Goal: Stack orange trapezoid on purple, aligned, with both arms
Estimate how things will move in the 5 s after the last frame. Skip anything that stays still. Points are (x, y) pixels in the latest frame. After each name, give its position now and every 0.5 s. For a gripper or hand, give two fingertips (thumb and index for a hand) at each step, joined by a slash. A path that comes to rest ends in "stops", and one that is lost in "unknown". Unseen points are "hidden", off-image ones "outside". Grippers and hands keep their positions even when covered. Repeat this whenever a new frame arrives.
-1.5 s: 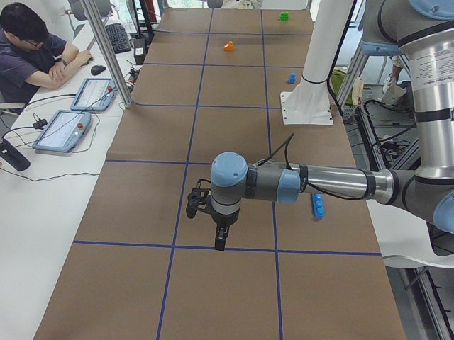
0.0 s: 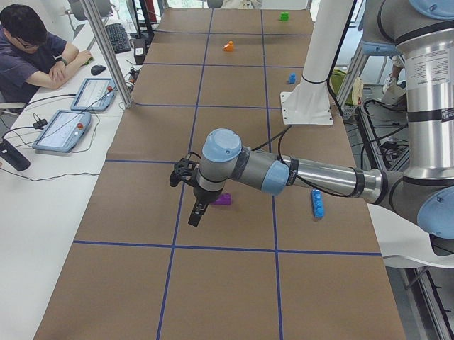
purple trapezoid block: (221, 200) (221, 200) (221, 200) (221, 200) (221, 200) (221, 200) (220, 201) (220, 200) (220, 181) (222, 146) (228, 114)
robot's left gripper: (194, 223)/(205, 201) (198, 217)/(210, 196) (206, 213)/(214, 193) (211, 208)/(217, 189) (217, 207)/(221, 189) (219, 208)/(223, 193) (221, 208)/(224, 196) (222, 206)/(224, 198) (222, 191)/(224, 184) (226, 147)/(227, 141) (233, 112)/(233, 107)
robot's right gripper: (230, 0)/outside (229, 4)/(225, 0) (230, 8)/(225, 4) stops

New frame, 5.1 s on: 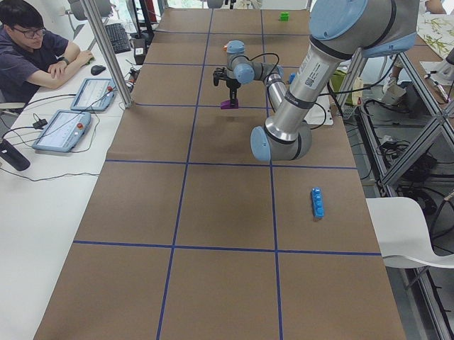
robot's left gripper: (232, 108)/(232, 104) (228, 106)/(228, 102) (229, 106)/(229, 102) (230, 106)/(230, 102) (231, 106)/(231, 102) (230, 107)/(230, 97) (226, 103)/(229, 91) (217, 123)/(225, 111) (200, 150)/(214, 137) (199, 155)/(213, 142) (199, 155)/(213, 142)
robot's right gripper: (231, 10)/(226, 6) (231, 10)/(226, 6) (231, 10)/(226, 6) (231, 10)/(226, 6) (231, 10)/(226, 6) (231, 10)/(226, 6) (230, 12)/(226, 8) (230, 21)/(227, 16) (228, 34)/(227, 28) (225, 43)/(226, 37) (227, 48)/(227, 43)

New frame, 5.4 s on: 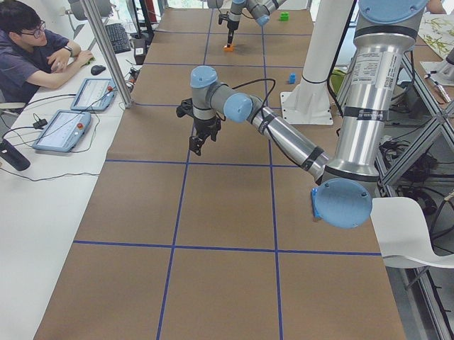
orange trapezoid block: (228, 48) (228, 48) (228, 48) (225, 48) (222, 54) (227, 69) (231, 83) (231, 88) (230, 92) (230, 95) (230, 96)
hand on the left: (48, 59)/(49, 64) (46, 51)/(45, 52) (43, 43)/(41, 39) (41, 39)/(38, 33) (41, 36)/(37, 30) (43, 26)/(38, 20) (45, 16)/(40, 10) (48, 14)/(42, 7) (51, 14)/(45, 6) stops
robot's left gripper: (199, 155)/(213, 142) (199, 155)/(213, 142) (199, 155)/(213, 142) (197, 161)/(210, 147) (191, 186)/(203, 169) (189, 218)/(202, 196) (195, 225)/(208, 202) stops
robot's right gripper: (228, 48)/(228, 43) (228, 49)/(228, 46) (228, 49)/(228, 47) (226, 50)/(226, 48) (218, 52)/(219, 50) (223, 66)/(223, 63) (231, 84)/(230, 80) (231, 95)/(231, 92) stops

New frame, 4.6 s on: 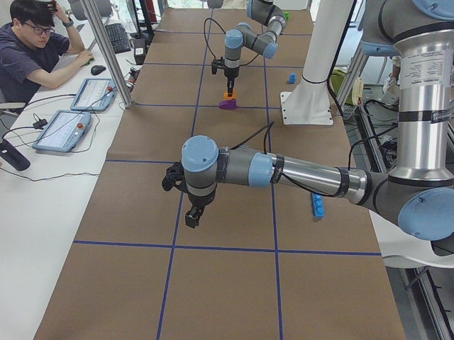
hand on the left: (54, 13)/(49, 4) (54, 14)/(49, 6) (54, 15)/(49, 8) (52, 15)/(46, 8) (48, 14)/(40, 7) stops

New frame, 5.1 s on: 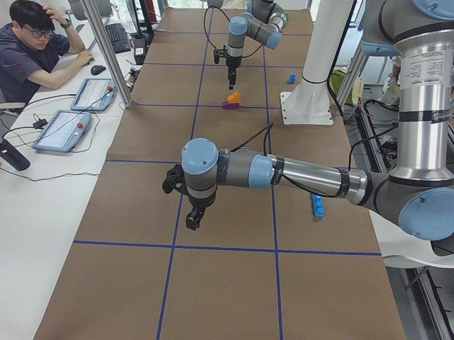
robot's left gripper: (197, 225)/(210, 202) (202, 233)/(214, 209) (214, 250)/(222, 224) (216, 253)/(221, 226) (216, 254)/(222, 227) (217, 252)/(223, 225) (216, 246)/(223, 221) stops
robot's right gripper: (230, 90)/(229, 80) (219, 61)/(218, 53) (209, 38)/(207, 30) (214, 20)/(212, 13) (225, 13)/(223, 5) (232, 6)/outside stops

